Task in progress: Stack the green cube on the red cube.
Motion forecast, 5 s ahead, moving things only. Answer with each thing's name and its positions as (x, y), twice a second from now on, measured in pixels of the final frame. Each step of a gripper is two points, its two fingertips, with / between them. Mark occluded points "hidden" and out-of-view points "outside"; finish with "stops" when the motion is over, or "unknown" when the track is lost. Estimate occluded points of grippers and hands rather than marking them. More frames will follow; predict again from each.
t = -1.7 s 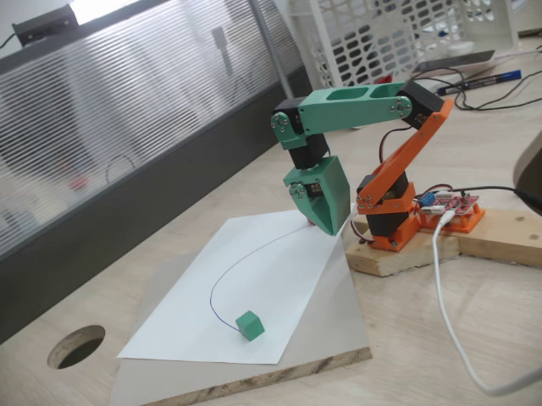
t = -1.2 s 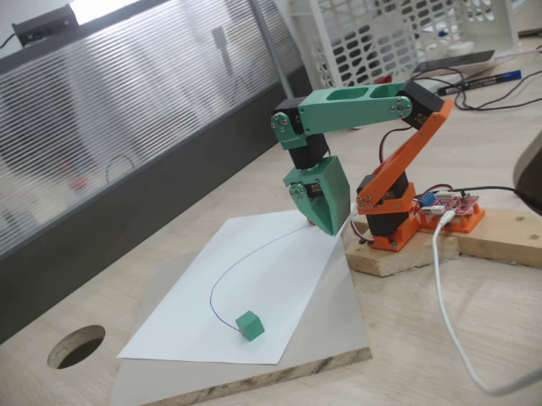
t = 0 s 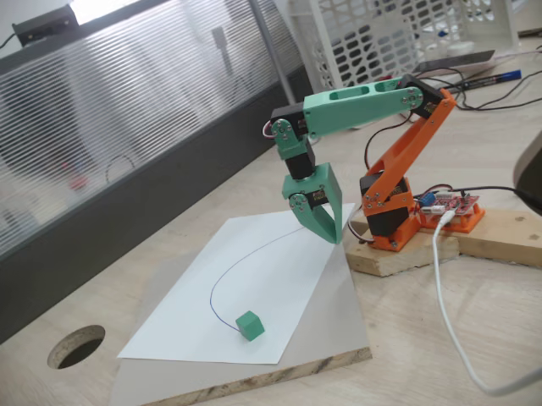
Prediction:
green robot gripper: (335, 244)/(340, 243) (341, 249)/(344, 248) (316, 253)/(319, 251) (268, 272)/(271, 270) (259, 286)/(263, 284) (249, 297)/(252, 295) (241, 302)/(245, 300) (243, 304)/(246, 302) (249, 310)/(252, 307) stops

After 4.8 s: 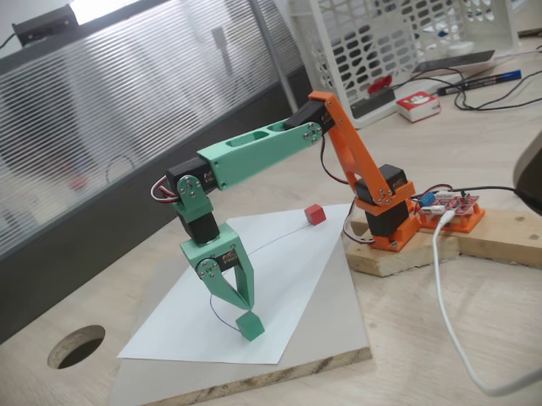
green robot gripper: (249, 310)/(252, 307) (241, 315)/(252, 307) (229, 328)/(257, 309) (228, 335)/(266, 310) (228, 336)/(268, 310) (228, 337)/(270, 310) (225, 338)/(272, 309) (220, 342)/(276, 309) (218, 347)/(282, 310) stops

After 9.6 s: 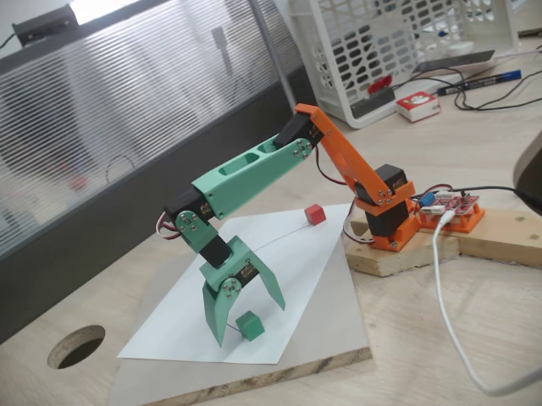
green robot gripper: (221, 347)/(284, 310) (224, 346)/(284, 310) (228, 348)/(277, 316) (230, 349)/(273, 321) (245, 343)/(273, 321) (233, 343)/(261, 325) (230, 342)/(257, 326) (235, 340)/(257, 326) (239, 338)/(257, 325) (241, 338)/(259, 324) (235, 332)/(254, 319)

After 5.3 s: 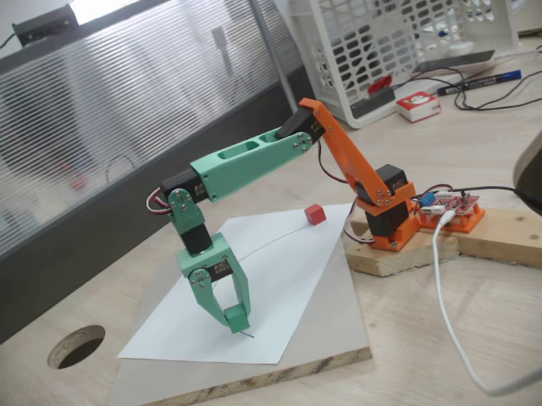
green cube: (237, 318) (238, 318) (238, 318) (238, 318) (236, 315) (234, 312) (231, 310) (223, 298) (219, 288) (220, 279) (219, 275)
green robot gripper: (229, 327)/(249, 314) (230, 327)/(249, 314) (230, 327)/(250, 315) (230, 327)/(250, 315) (228, 324)/(247, 312) (226, 321)/(245, 309) (224, 318)/(242, 306) (215, 306)/(233, 295) (211, 295)/(229, 285) (211, 285)/(229, 275) (211, 281)/(228, 271)

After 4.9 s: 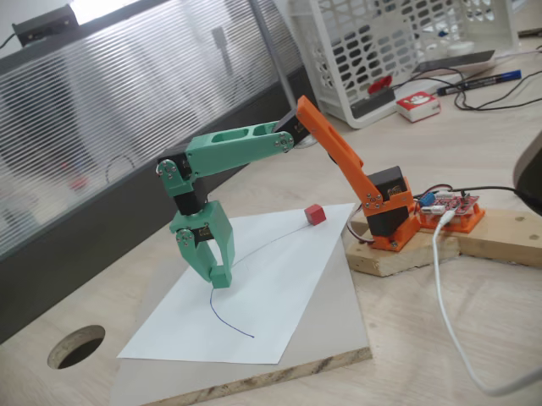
green cube: (220, 277) (215, 269) (216, 263) (224, 255) (235, 248) (237, 241) (239, 233) (247, 229) (254, 224) (263, 212) (274, 206)
green robot gripper: (212, 282)/(229, 272) (207, 275)/(224, 266) (207, 269)/(224, 260) (216, 260)/(232, 252) (226, 253)/(242, 244) (229, 246)/(245, 237) (231, 239)/(247, 229) (239, 234)/(255, 225) (247, 229)/(263, 220) (256, 217)/(272, 208) (267, 210)/(282, 202)

